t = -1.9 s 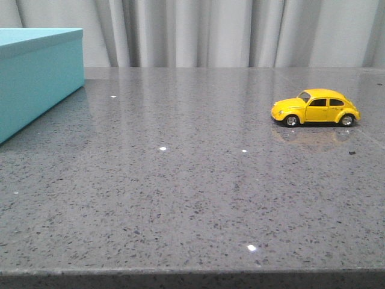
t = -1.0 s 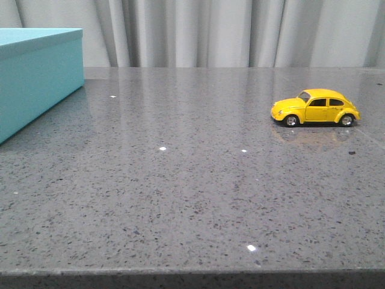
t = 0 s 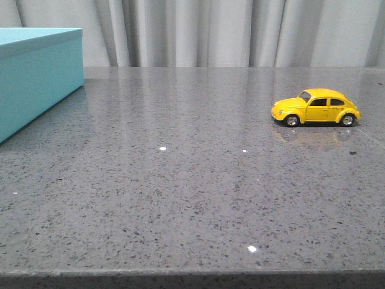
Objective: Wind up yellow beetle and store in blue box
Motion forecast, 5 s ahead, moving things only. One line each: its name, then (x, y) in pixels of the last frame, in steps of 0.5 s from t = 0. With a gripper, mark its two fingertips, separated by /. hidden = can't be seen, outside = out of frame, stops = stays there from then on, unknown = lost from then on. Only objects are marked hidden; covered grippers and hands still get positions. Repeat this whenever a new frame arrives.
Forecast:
yellow toy beetle car: (316, 108) (316, 108) (316, 108) (316, 108) (316, 108) (315, 108) (312, 108) (309, 108) (328, 108) (359, 108) (359, 107)
robot's right gripper: outside outside outside outside outside (318, 33)/(360, 37) (288, 78)/(327, 82) (283, 91)/(322, 95) (315, 93)/(356, 95) outside (368, 33)/outside

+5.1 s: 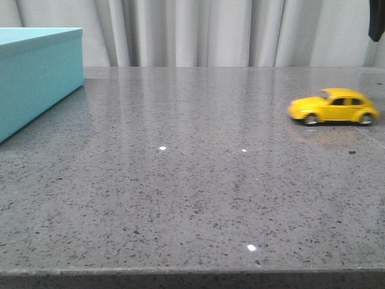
yellow toy beetle car: (333, 107) (109, 108) (81, 109) (81, 109) (81, 109) (81, 109) (82, 107) (85, 95) hidden hidden hidden
robot's left gripper: outside outside outside outside (78, 41)/(81, 55) (91, 84)/(94, 100) (94, 97)/(97, 112) (95, 97)/(96, 106) outside outside outside
robot's right gripper: (362, 31)/outside (357, 31)/outside (357, 31)/outside (357, 30)/outside (357, 30)/outside (356, 30)/outside stops

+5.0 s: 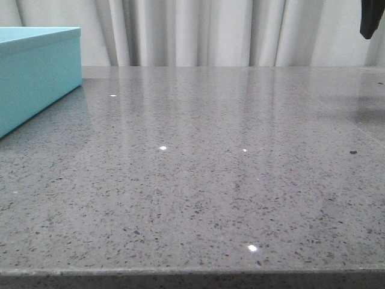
robot's right gripper: (354, 28)/outside (353, 27)/outside (352, 27)/outside outside outside outside outside outside stops

